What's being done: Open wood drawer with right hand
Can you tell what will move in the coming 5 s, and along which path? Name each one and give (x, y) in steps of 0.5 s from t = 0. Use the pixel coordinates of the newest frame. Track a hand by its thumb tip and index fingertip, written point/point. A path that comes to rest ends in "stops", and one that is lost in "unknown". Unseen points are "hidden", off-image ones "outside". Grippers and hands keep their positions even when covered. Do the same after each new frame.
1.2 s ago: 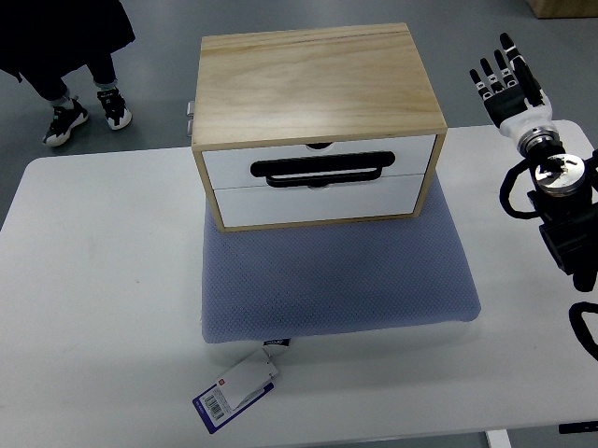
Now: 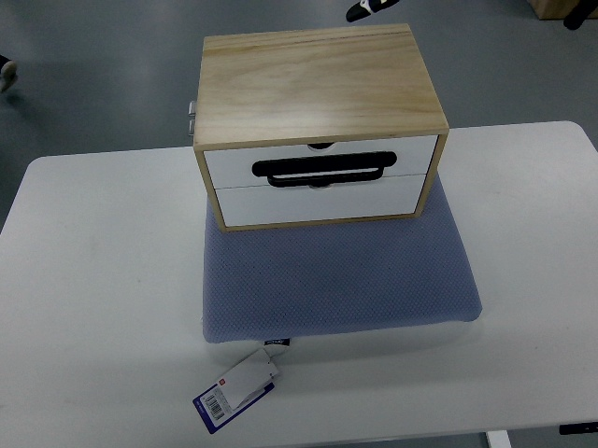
black and white robot hand: outside (307, 151)/(237, 88) (304, 216)/(235, 163) (320, 218)/(258, 167) (336, 220)/(281, 171) (349, 220)/(300, 173) (354, 209)/(304, 162) (359, 199)/(308, 152) (356, 209)/(305, 161) (358, 219)/(307, 172) (359, 225)/(307, 179)

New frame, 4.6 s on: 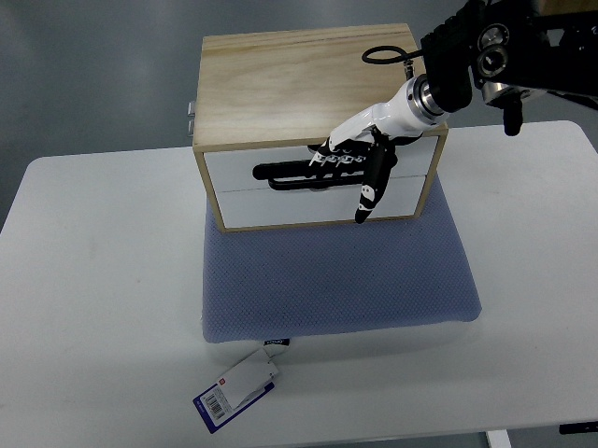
white-fronted wooden drawer with black handle: (320, 163) (320, 166) (321, 171) (322, 177) (324, 182) (325, 185) (327, 188) stops
black and white robot hand: (359, 221)/(307, 175) (359, 226)/(306, 180) (354, 236)/(300, 190) (351, 247)/(295, 202) (353, 257)/(295, 212) (359, 262)/(298, 218) (366, 270)/(305, 226) (369, 275)/(307, 231) (356, 245)/(286, 198) outside outside

